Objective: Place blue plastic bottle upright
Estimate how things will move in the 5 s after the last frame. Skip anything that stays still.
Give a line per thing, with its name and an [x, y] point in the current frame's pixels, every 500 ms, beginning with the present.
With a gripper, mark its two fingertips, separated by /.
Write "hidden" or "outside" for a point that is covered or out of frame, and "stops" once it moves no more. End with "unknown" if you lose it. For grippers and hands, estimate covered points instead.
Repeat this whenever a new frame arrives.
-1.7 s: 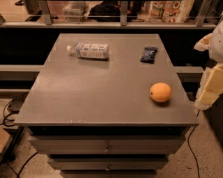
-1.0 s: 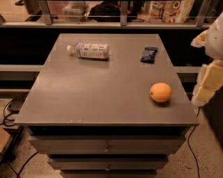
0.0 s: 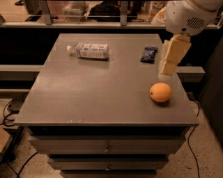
robot gripper: [163, 79]/[152, 23] [153, 73]/[139, 21] [135, 69]/[118, 22] [116, 66]/[99, 25] [107, 63]/[93, 25] [100, 62]/[90, 26] [94, 62]/[91, 29] [94, 62]/[91, 31] [91, 64]/[89, 35] [88, 67]/[87, 39] [91, 68]/[90, 41]

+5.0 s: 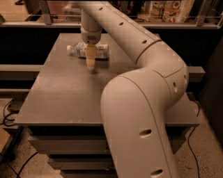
clear plastic bottle with blue label: [89, 51] [89, 53] [88, 53] [87, 52] [87, 48] [92, 45] [96, 41] [101, 39] [107, 38] [110, 38] [112, 37]
robot gripper: [91, 68]/[90, 41] [92, 66]/[93, 46] [92, 64]/[93, 47] [93, 61]/[94, 46] [94, 58]/[95, 43] [96, 55]/[98, 40] [99, 53]/[102, 37] [101, 51]/[105, 35] [106, 51]/[110, 36] [108, 51]/[112, 36] [110, 50]/[115, 36]

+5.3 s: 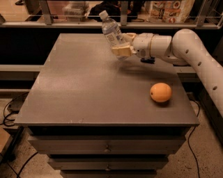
clear plastic bottle with blue label: [114, 36] [118, 35] [121, 36] [122, 39] [124, 41] [125, 43] stops
robot gripper: [112, 50]/[118, 36] [115, 48]/[122, 36] [117, 49]/[124, 37] [118, 51]/[126, 39] [118, 53]/[127, 42] [119, 54]/[128, 43] stops

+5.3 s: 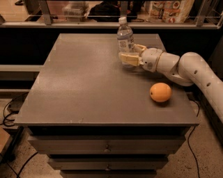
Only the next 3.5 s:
clear plastic bottle with blue label: [126, 43] [126, 43] [126, 44] [129, 45] [130, 46] [133, 49] [131, 49] [129, 48]
orange: [161, 92] [161, 92] [161, 92] [161, 93] [161, 96] [163, 98] [162, 99] [160, 99]
robot gripper: [120, 55]/[129, 44] [120, 55]/[129, 44] [119, 56]/[129, 44] [120, 61]/[139, 48] [125, 69]/[156, 52] [128, 72]/[158, 55] [127, 75]/[157, 56] [126, 78]/[155, 55]

